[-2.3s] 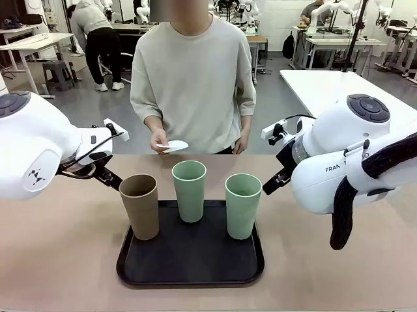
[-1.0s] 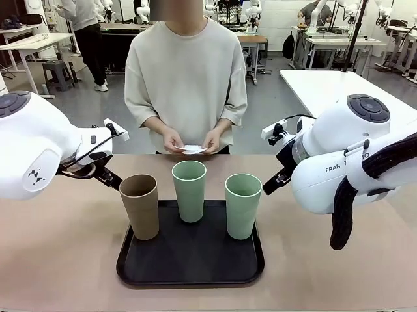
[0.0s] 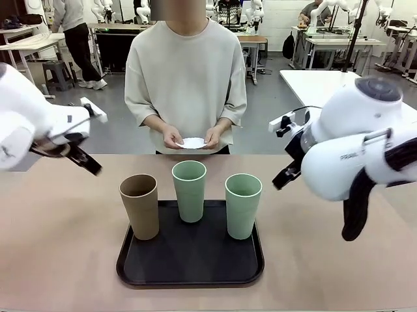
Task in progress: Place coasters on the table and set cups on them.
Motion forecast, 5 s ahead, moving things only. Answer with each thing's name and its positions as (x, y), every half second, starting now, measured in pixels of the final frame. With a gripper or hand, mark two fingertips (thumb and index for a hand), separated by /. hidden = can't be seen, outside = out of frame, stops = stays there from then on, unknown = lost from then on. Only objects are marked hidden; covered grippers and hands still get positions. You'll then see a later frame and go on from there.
white paper coaster: (192, 142) (192, 136) (193, 137) (194, 137) (195, 136) (196, 133) (197, 132) (197, 133) (193, 146) (190, 163) (192, 171)
white paper coaster: (192, 144) (192, 138) (193, 139) (194, 138) (195, 137) (196, 134) (197, 133) (198, 133) (202, 132) stops
hand on the left: (182, 143)/(182, 148) (182, 138)/(181, 143) (183, 138)/(182, 143) (185, 137)/(183, 142) (186, 136)/(185, 141) (188, 133)/(186, 138) (188, 132)/(187, 137) (187, 133)/(186, 137) (183, 146)/(181, 150) (182, 157)/(179, 161) (186, 153)/(182, 158)
hand on the right: (205, 142)/(202, 148) (203, 134)/(195, 143) (200, 135)/(197, 143) (200, 135)/(198, 142) (201, 134)/(200, 141) (203, 132)/(201, 138) (204, 131)/(201, 136) (205, 131)/(202, 137) (208, 130)/(205, 135) stops
robot's left gripper: (100, 174)/(78, 158) (77, 184)/(54, 168) (60, 182)/(34, 167) (73, 171)/(48, 167) (59, 122)/(53, 149) outside/(1, 159) outside stops
robot's right gripper: (298, 171)/(276, 186) (348, 183)/(321, 200) (367, 186)/(337, 206) (362, 191)/(333, 197) (390, 191)/(378, 162) outside outside stops

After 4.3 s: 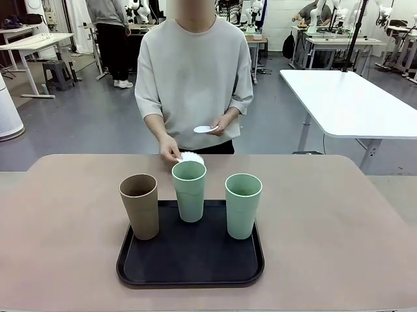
white paper coaster: (190, 159) (192, 168) (194, 176) stops
white paper coaster: (206, 129) (204, 129) (201, 129) (186, 131) (184, 132) (186, 132) (193, 132) stops
hand on the left: (180, 158)/(178, 162) (184, 155)/(181, 159) (188, 151)/(184, 157) (182, 130)/(182, 135) (178, 131)/(179, 136) (180, 131)/(181, 136) (187, 131)/(187, 136) (188, 130)/(189, 135) stops
hand on the right: (211, 127)/(207, 133) (209, 127)/(205, 133) (207, 127)/(203, 133) (190, 130)/(187, 134) (188, 131)/(184, 135) (190, 131)/(187, 135) (200, 130)/(195, 136) (206, 129)/(196, 135) stops
robot's left gripper: outside outside outside outside outside outside (19, 163)/(24, 142) (24, 166)/(31, 145) (31, 163)/(51, 145) (34, 166)/(63, 143) (40, 180)/(59, 159)

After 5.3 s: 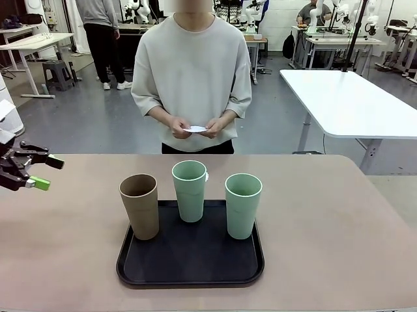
robot's left gripper: (49, 186)/(63, 166) (50, 186)/(64, 166) (51, 187)/(65, 166) (67, 200)/(83, 176) (82, 207)/(97, 184) (86, 210)/(102, 188) (88, 211)/(104, 188) (101, 209)/(116, 187) (109, 208)/(123, 187) (117, 212)/(131, 191) (123, 214)/(138, 193)

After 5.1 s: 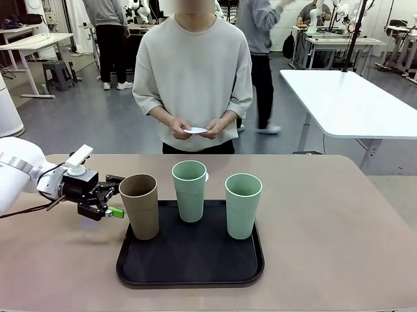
brown cup: (140, 207) (140, 207) (140, 207) (140, 207) (140, 207) (142, 207) (143, 206) (139, 194) (136, 181) (132, 169) (133, 151)
robot's left gripper: (125, 215)/(139, 194) (128, 218)/(143, 197) (129, 220)/(145, 199) (133, 223)/(149, 202) (135, 225)/(152, 204) (140, 227)/(157, 206) (153, 221)/(158, 214) (149, 222)/(158, 211) (141, 223)/(155, 204) (136, 195)/(153, 174) (138, 165)/(155, 146)

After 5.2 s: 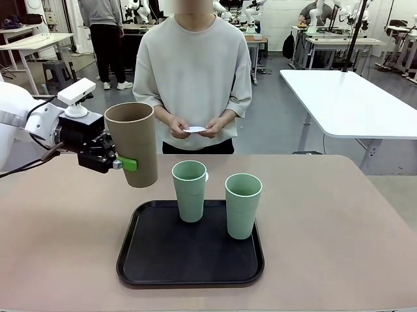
brown cup: (134, 144) (134, 144) (134, 135) (145, 120) (163, 104) (178, 109) (180, 113) (180, 113) (180, 113) (181, 115) (181, 117)
robot's left gripper: (138, 167)/(155, 148) (139, 168)/(155, 149) (139, 167)/(155, 148) (144, 125)/(157, 109) (167, 115)/(173, 102) (185, 123)/(190, 111) (187, 127)/(192, 116) (187, 127)/(192, 116) (187, 127)/(192, 116) (187, 130)/(192, 119) (187, 132)/(193, 122)

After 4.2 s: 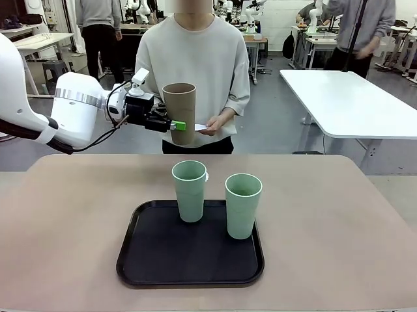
brown cup: (180, 113) (181, 116) (181, 119) (182, 121) (183, 123) (185, 125) (186, 126) (189, 134) (192, 142) (193, 146) (193, 149)
robot's left gripper: (187, 127)/(192, 117) (187, 131)/(193, 121) (187, 133)/(193, 122) (187, 133)/(193, 123) (189, 137)/(193, 127) (193, 136)/(196, 127) (193, 137)/(196, 127) (194, 148)/(199, 137) (197, 158)/(202, 146) (197, 162)/(202, 150) (197, 164)/(203, 152)

